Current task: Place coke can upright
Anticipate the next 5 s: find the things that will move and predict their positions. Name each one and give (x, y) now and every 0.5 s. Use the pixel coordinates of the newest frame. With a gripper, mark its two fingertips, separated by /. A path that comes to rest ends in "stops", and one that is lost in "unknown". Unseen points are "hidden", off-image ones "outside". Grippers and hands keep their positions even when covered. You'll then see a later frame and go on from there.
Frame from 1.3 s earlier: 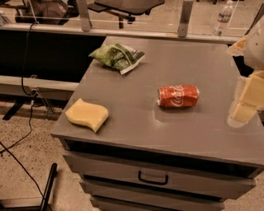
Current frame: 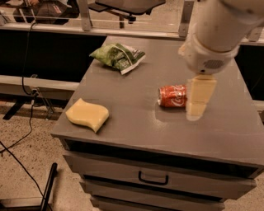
red Coke can: (178, 96) (178, 96) (178, 96) (178, 96) (178, 94) (183, 93) (185, 85) (185, 74) (182, 71) (179, 78) (176, 85)
robot gripper: (193, 118)/(181, 52) (176, 119)/(168, 62) (168, 118)/(163, 66) (165, 116)/(161, 71) (163, 107)/(160, 82) (166, 103)/(163, 80) (168, 91)/(165, 70) (170, 74)/(166, 56) (170, 66)/(166, 49) (170, 72)/(167, 54) (169, 78)/(169, 59)

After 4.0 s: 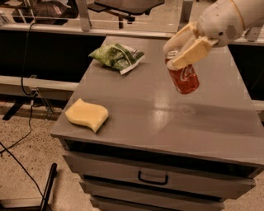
red Coke can: (182, 71) (179, 78) (176, 85) (176, 90) (181, 93) (183, 95) (182, 95) (182, 99) (181, 101) (181, 103) (181, 104)
robot gripper: (170, 66)/(166, 49) (170, 72)/(167, 54) (169, 78)/(169, 59) (171, 83)/(170, 63) (175, 87)/(173, 66) (177, 90)/(175, 69) (177, 95)/(175, 71) (179, 99)/(177, 75) (178, 100)/(177, 77) (182, 112)/(179, 68) (192, 118)/(190, 57)

